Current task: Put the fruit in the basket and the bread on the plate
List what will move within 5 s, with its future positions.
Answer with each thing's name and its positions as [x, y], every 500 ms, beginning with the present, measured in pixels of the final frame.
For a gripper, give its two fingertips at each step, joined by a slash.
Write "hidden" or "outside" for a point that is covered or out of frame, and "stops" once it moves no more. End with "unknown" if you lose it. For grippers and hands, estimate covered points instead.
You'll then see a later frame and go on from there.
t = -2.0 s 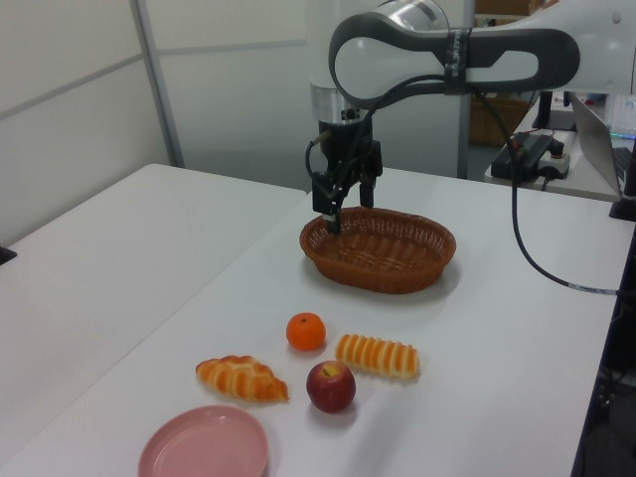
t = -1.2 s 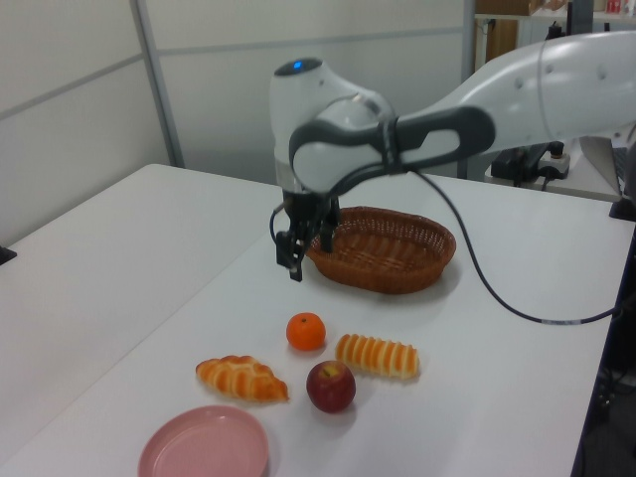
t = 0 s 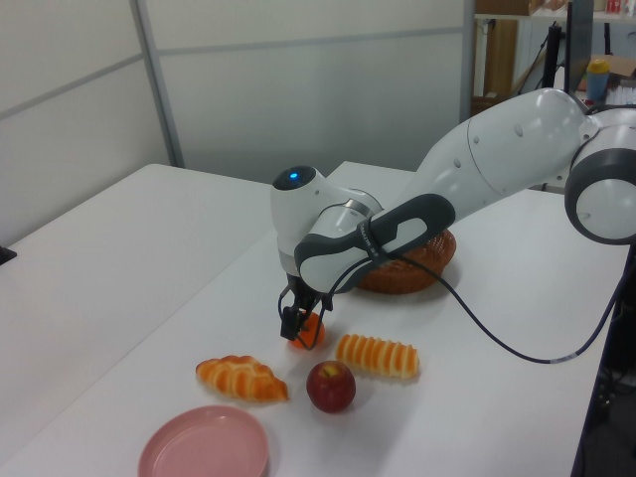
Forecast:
orange: [306, 331] [303, 333] [304, 329] [308, 291] [325, 239] [375, 224] [374, 247] [369, 252] stops
gripper: [327, 310]/[304, 341] [317, 310]/[291, 341] [318, 316]/[296, 341] [316, 300]/[293, 323] [340, 227]/[312, 243] [395, 228]/[368, 242] [389, 240]/[359, 256] [363, 233]/[330, 250] [294, 307]/[261, 333] [267, 372]/[232, 401] [262, 368]/[238, 386]

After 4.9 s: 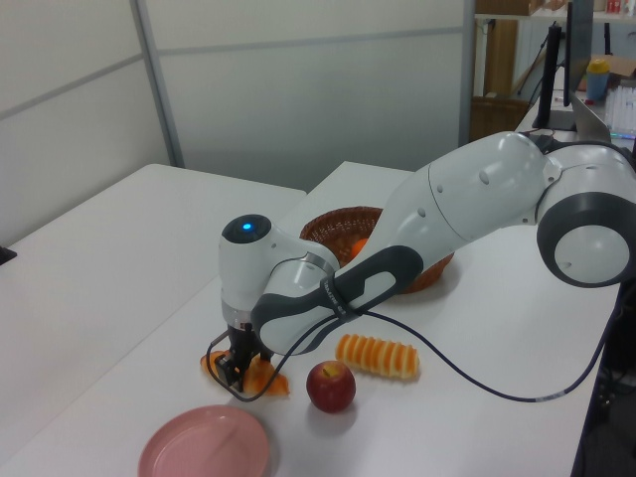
croissant: [244, 374] [218, 364] [208, 406] [214, 421] [221, 424] stops
gripper: [265, 368]/[238, 389] [234, 357]/[224, 364] [211, 412]/[205, 418] [232, 420]/[215, 439] [246, 378]/[209, 417] [291, 345]/[254, 382] [350, 306]/[329, 339] [355, 321]/[330, 353] [347, 344]/[321, 377] [334, 361]/[307, 396] [353, 335]/[325, 371]

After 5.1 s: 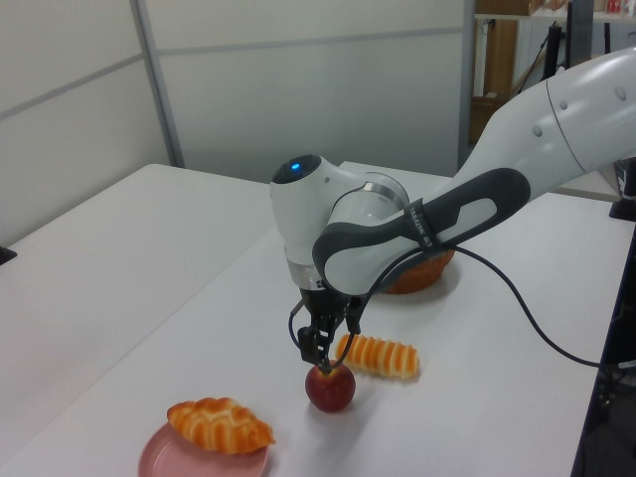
red apple: [330, 387] [329, 387] [328, 361] [352, 285] [389, 235] [399, 246] [401, 250] [399, 250] hidden hidden [399, 250]
ridged bread roll: [378, 357] [378, 357] [378, 357] [378, 357] [378, 357] [378, 357] [378, 357] [378, 357] [378, 357] [375, 354] [343, 331]
gripper: [353, 334]/[326, 370] [342, 369]/[317, 406] [341, 368]/[317, 401] [356, 254]/[325, 275] [423, 215]/[396, 232] [419, 225]/[392, 245] [395, 227]/[369, 248] [352, 309]/[328, 336] [371, 327]/[354, 361] [373, 345]/[362, 366] [342, 316]/[336, 322]

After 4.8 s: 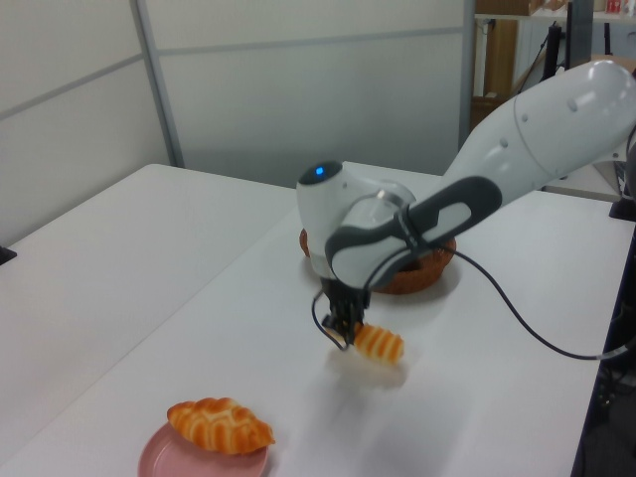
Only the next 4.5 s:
ridged bread roll: [365, 340] [315, 319] [249, 395] [217, 424] [182, 456] [174, 462] stops
gripper: [361, 335]/[353, 347] [307, 314]/[301, 319] [241, 378]/[234, 385] [206, 414]/[197, 422] [212, 406]/[181, 437] [252, 340]/[207, 379] [334, 243]/[298, 272] [391, 213]/[358, 239] [411, 199]/[379, 223] [409, 201]/[379, 226]

